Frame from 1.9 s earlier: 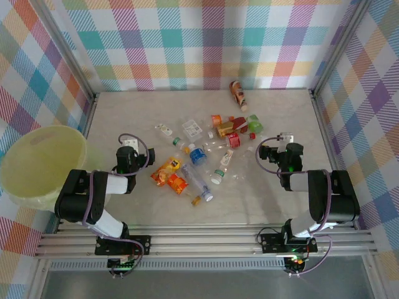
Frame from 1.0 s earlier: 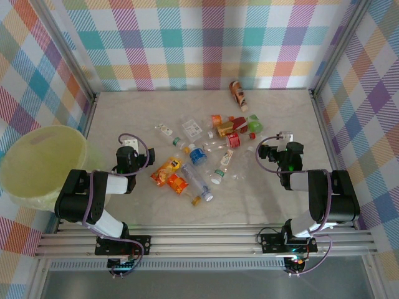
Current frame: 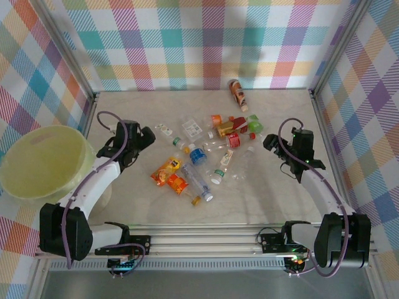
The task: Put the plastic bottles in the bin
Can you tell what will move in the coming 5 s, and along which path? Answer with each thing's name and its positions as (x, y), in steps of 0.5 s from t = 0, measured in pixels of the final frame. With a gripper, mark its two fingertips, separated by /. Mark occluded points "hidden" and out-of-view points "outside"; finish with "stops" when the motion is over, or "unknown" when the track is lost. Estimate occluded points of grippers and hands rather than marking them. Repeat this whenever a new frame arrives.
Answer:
orange-yellow label bottle with yellow cap: (169, 168) (169, 168) (161, 163) (157, 161) (152, 158) (134, 145) (83, 145) (45, 143) (54, 134) (65, 134) (76, 148)
clear bottle with green neck band: (171, 136) (171, 136) (170, 135) (163, 130) (160, 127) stops
white bin with yellow liner: (54, 171) (54, 171) (54, 171) (54, 171) (54, 171) (54, 171) (54, 171) (54, 171) (55, 170) (60, 166) (60, 165)
robot's left gripper: (128, 147)/(149, 136) (159, 158)/(180, 161) (154, 159)/(171, 164) (151, 158)/(167, 164) (153, 159)/(163, 163) (133, 137)/(145, 137) (47, 115)/(63, 107) (28, 143)/(37, 132) (49, 136)/(55, 125) (56, 139)/(67, 124) (57, 145)/(71, 129)
robot's right gripper: (271, 139)/(289, 150) (265, 141)/(282, 153) (265, 142)/(282, 154) (265, 142)/(282, 154) (263, 139)/(279, 149) (251, 134)/(265, 140) (248, 134)/(262, 139) (246, 134)/(261, 137) stops

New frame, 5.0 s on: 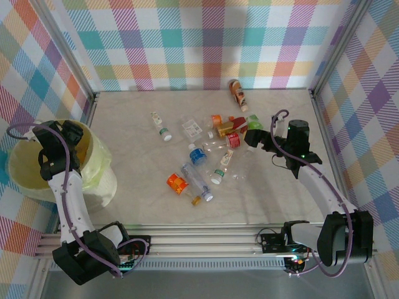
orange-yellow label bottle with yellow cap: (76, 148) (77, 156) hidden (79, 157) stops
clear unlabelled bottle: (243, 164) (243, 164) (243, 164) (244, 164) (245, 163) (248, 162) (238, 150) (229, 145) (221, 143) (213, 141) (188, 138)
robot's left gripper: (57, 144)/(71, 129) (51, 146)/(68, 126) (92, 133)/(115, 117) (148, 128)/(171, 119) (154, 127)/(176, 118) (165, 126)/(186, 118) (206, 132)/(222, 128) (218, 136)/(232, 134) (221, 136)/(230, 135) (212, 134)/(223, 133) (179, 129)/(193, 128)
robot's right gripper: (246, 132)/(261, 136) (246, 132)/(261, 136) (238, 150)/(255, 156) (236, 167)/(255, 174) (239, 172)/(257, 177) (243, 172)/(256, 174) (233, 159)/(245, 159) (221, 154)/(229, 152) (216, 154)/(224, 152) (213, 155)/(227, 148) (222, 149)/(240, 144)

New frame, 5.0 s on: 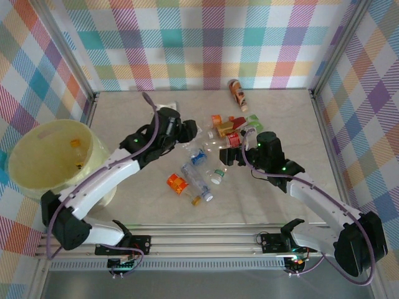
clear unlabelled bottle: (188, 138) (118, 133) hidden hidden hidden hidden hidden hidden hidden hidden hidden
clear bottle with green neck band: (223, 165) (223, 165) (223, 165) (223, 165) (223, 165) (223, 165) (223, 165) (223, 165) (223, 165) (223, 165) (233, 169)
robot's left gripper: (178, 128)/(192, 128) (97, 121)/(116, 117) (26, 134)/(47, 124) (28, 155)/(43, 145) (44, 154)/(58, 143) (46, 148)/(65, 133) (50, 143)/(70, 123) (98, 123)/(116, 108) (134, 120)/(151, 109) (131, 122)/(150, 112) (131, 123)/(150, 112)
robot's right gripper: (222, 149)/(241, 144) (223, 148)/(242, 145) (220, 150)/(239, 145) (219, 150)/(238, 145) (218, 151)/(237, 145) (218, 151)/(237, 145) (225, 152)/(244, 152) (228, 164)/(246, 171) (224, 164)/(242, 173) (219, 160)/(239, 168) (228, 169)/(247, 173)

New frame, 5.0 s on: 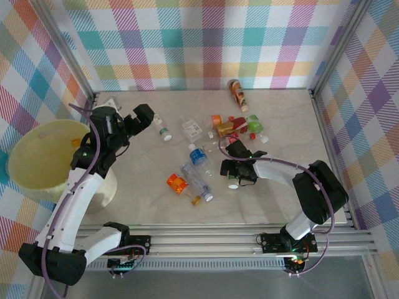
clear bottle with green neck band: (233, 169) (236, 169) (239, 162) (232, 157) (225, 153) (218, 148) (201, 141) (172, 137) hidden hidden (55, 154)
robot's left gripper: (131, 123)/(150, 112) (139, 125)/(159, 115) (170, 120)/(192, 115) (198, 133)/(217, 129) (206, 137)/(225, 135) (211, 139)/(222, 138) (200, 135)/(211, 133) (160, 127)/(173, 124) (99, 116)/(117, 112) (33, 125)/(53, 116) (24, 146)/(39, 136)
robot's right gripper: (227, 169)/(248, 173) (231, 171)/(245, 172) (232, 162)/(244, 160) (223, 154)/(233, 151) (212, 152)/(221, 148) (208, 151)/(218, 146) (207, 154)/(222, 143) (214, 146)/(233, 136) (216, 142)/(235, 133) (215, 141)/(234, 133) (217, 141)/(238, 134)

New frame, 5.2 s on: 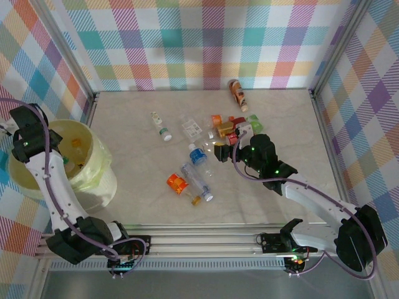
lime-green label bottle: (256, 127) (256, 127) (256, 127) (256, 127) (256, 127) (256, 127) (256, 127) (256, 127) (257, 127) (261, 129) (268, 138)
robot's left gripper: (33, 152)/(46, 141) (43, 159)/(60, 144) (46, 157)/(65, 139) (63, 138)/(84, 121) (104, 113)/(126, 100) (151, 112)/(174, 105) (153, 115)/(175, 107) (142, 118)/(166, 109) (141, 119)/(165, 110) (149, 120)/(171, 113) (167, 123)/(189, 117)
robot's right gripper: (218, 142)/(239, 135) (218, 143)/(239, 136) (220, 141)/(241, 135) (223, 141)/(244, 137) (235, 137)/(256, 140) (251, 136)/(270, 142) (257, 122)/(276, 127) (252, 126)/(270, 127) (253, 130)/(266, 129) (261, 131)/(272, 131) (266, 138)/(277, 140)

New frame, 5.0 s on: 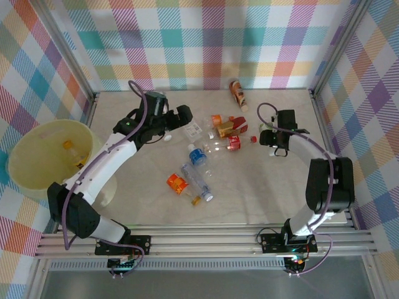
lime-green label bottle: (268, 138) (254, 141) (240, 145) (226, 148) (214, 143) (202, 139) (183, 134) (135, 128) (90, 131) hidden hidden
robot's left gripper: (167, 123)/(188, 117) (198, 129)/(216, 123) (215, 138)/(234, 133) (219, 139)/(232, 136) (219, 139)/(229, 136) (208, 136)/(219, 133) (172, 123)/(184, 120) (120, 117)/(136, 114) (56, 118)/(74, 112) (26, 144)/(43, 136) (20, 169)/(37, 158)
robot's right gripper: (266, 138)/(277, 140) (246, 142)/(255, 144) (228, 149)/(235, 149) (224, 148)/(231, 147) (222, 148)/(231, 147) (225, 142)/(239, 140) (232, 140)/(250, 140) (234, 139)/(252, 139) (235, 136)/(253, 137) (234, 133)/(252, 135) (234, 131)/(253, 133)

